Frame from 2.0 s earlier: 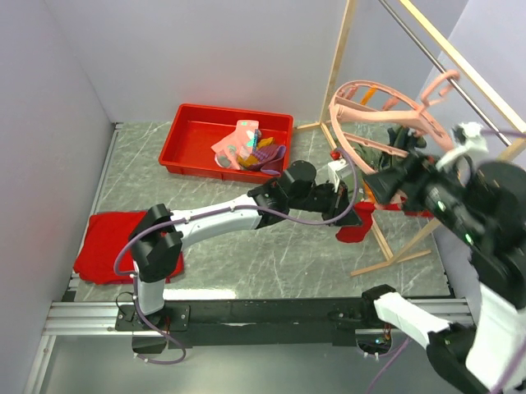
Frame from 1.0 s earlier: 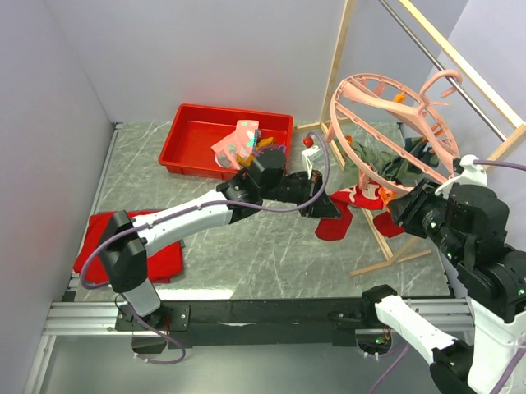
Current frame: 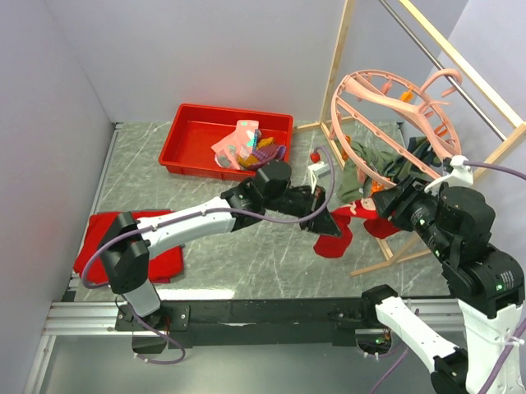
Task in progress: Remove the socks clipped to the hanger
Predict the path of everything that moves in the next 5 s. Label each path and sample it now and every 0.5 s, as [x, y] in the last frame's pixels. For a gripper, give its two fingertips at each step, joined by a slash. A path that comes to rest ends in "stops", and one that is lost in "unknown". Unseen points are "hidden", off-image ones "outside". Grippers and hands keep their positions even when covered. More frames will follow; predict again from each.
red sock: [340, 227] [343, 238] [342, 238] [342, 237] [342, 237] [327, 239] [265, 165] [242, 148] stops
red sock: [382, 221] [385, 218] [385, 220] [385, 219] [384, 215] [383, 215] [381, 213] [381, 212] [382, 211] [391, 215] [381, 207]
pink round clip hanger: [396, 127] [396, 130] [396, 128] [395, 126] [394, 124] [393, 124] [391, 125] [389, 123] [388, 122] [384, 120] [380, 115]
robot's left gripper: [341, 234]/[341, 234] [344, 244]/[344, 244] [344, 244]/[344, 244] [343, 244]/[343, 244] [344, 244]/[344, 244] [336, 239]/[336, 239] [270, 148]/[272, 148] [236, 134]/[250, 125] [254, 147]/[270, 145] [339, 202]/[352, 209] [362, 227]/[375, 246]
robot's right gripper: [373, 193]/[390, 199] [385, 202]/[403, 210] [381, 192]/[399, 202] [381, 192]/[393, 200] [384, 190]/[391, 195] [382, 190]/[389, 195] [383, 190]/[390, 194] [378, 187]/[385, 191] [375, 188]/[382, 191] [370, 183]/[377, 186] [357, 177]/[363, 181]

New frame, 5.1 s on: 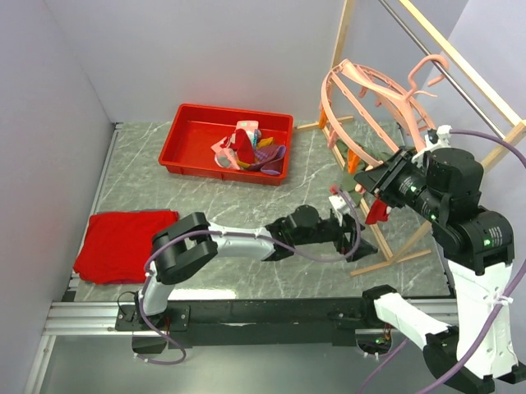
red sock: [379, 205] [378, 209] [373, 216] [367, 226] [362, 225] [360, 227] [359, 226] [358, 228] [345, 233] [321, 232] [309, 231]
pink round clip hanger: [380, 114] [377, 111] [378, 113] [380, 115] [379, 113] [377, 111] [376, 110] [377, 111] [380, 113] [380, 111] [390, 110]
robot's left gripper: [363, 227]/[376, 248] [387, 202]/[395, 209] [373, 223]/[373, 223] [366, 236]/[366, 236] [363, 234]/[363, 234] [361, 236]/[361, 236] [361, 236]/[361, 236] [359, 238]/[359, 238] [341, 248]/[341, 248] [320, 243]/[320, 243] [311, 241]/[311, 241]
robot's right gripper: [356, 176]/[362, 180] [356, 171]/[362, 175] [358, 175]/[367, 180] [370, 188]/[391, 196] [378, 198]/[402, 207] [376, 172]/[395, 181] [381, 175]/[391, 180] [385, 174]/[392, 178] [385, 174]/[393, 179] [382, 176]/[389, 180] [366, 182]/[391, 193]

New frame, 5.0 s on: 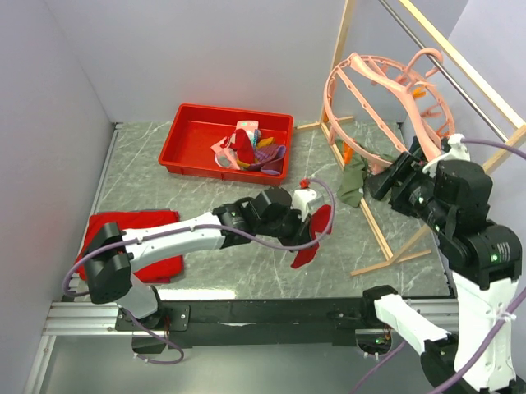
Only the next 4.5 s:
red sock: [312, 236] [267, 174] [237, 140] [226, 144] stops
pink round clip hanger: [390, 109] [389, 118] [397, 120] [398, 123] [395, 121] [393, 118] [393, 118] [395, 118] stops
robot's left gripper: [312, 243]/[312, 243] [268, 169]/[268, 169] [225, 123]/[236, 119] [212, 138]/[233, 130] [213, 176]/[232, 171] [223, 220]/[236, 216] [224, 244]/[226, 241] [222, 247]/[223, 242] [220, 237]/[208, 237] [207, 234]/[182, 240]
robot's right gripper: [367, 179]/[391, 191] [366, 204]/[396, 215] [350, 245]/[377, 251] [340, 257]/[365, 257] [310, 246]/[331, 244] [283, 240]/[301, 243] [286, 256]/[300, 264] [300, 242]/[304, 252] [299, 246]/[297, 252] [302, 239]/[298, 249]

